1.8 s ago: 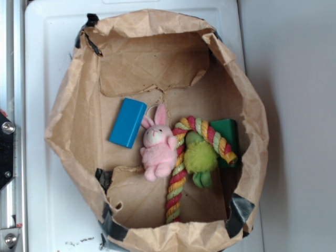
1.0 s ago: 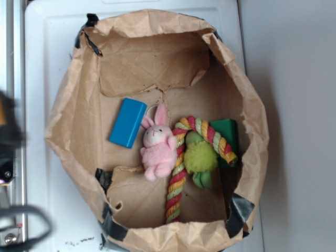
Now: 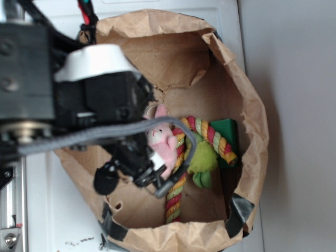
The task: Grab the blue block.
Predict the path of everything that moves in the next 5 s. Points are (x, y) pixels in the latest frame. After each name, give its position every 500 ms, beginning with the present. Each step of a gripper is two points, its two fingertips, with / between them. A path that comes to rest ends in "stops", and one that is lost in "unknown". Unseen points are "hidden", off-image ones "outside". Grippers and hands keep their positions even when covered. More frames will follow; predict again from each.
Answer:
black robot gripper: (158, 162)/(116, 102) (177, 143)/(143, 95) (176, 138)/(144, 87) (177, 131)/(146, 84) (178, 125)/(148, 82) (178, 119)/(149, 79) (158, 120)/(127, 82) (144, 126)/(111, 88) (140, 130)/(106, 95) (141, 131)/(106, 100) (142, 134)/(108, 104)

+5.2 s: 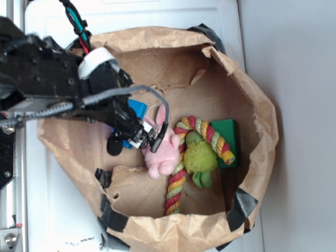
blue block: (128, 123) (128, 123) (128, 123) (128, 123) (130, 123) (135, 124) (133, 122) (131, 120) (130, 118) (139, 108) (158, 104)
pink plush bunny: (162, 145) (163, 144) (164, 144) (164, 144) (167, 144) (173, 143) stops
multicolored twisted rope: (191, 159) (192, 157) (192, 157) (192, 157) (194, 157) (200, 155) stops
green fuzzy plush toy: (200, 159) (200, 159) (200, 159) (200, 159) (203, 157) (208, 154) stops
green block: (224, 143) (224, 143) (224, 143) (224, 143) (227, 143) (232, 142) stops
black robot gripper: (143, 135)/(108, 105) (144, 139)/(109, 107) (144, 141)/(110, 109) (145, 143)/(111, 111) (149, 144)/(114, 112) (155, 144)/(120, 112) (151, 143)/(117, 111) (146, 141)/(115, 109) (141, 140)/(114, 108) (146, 140)/(119, 99) (160, 140)/(138, 93)

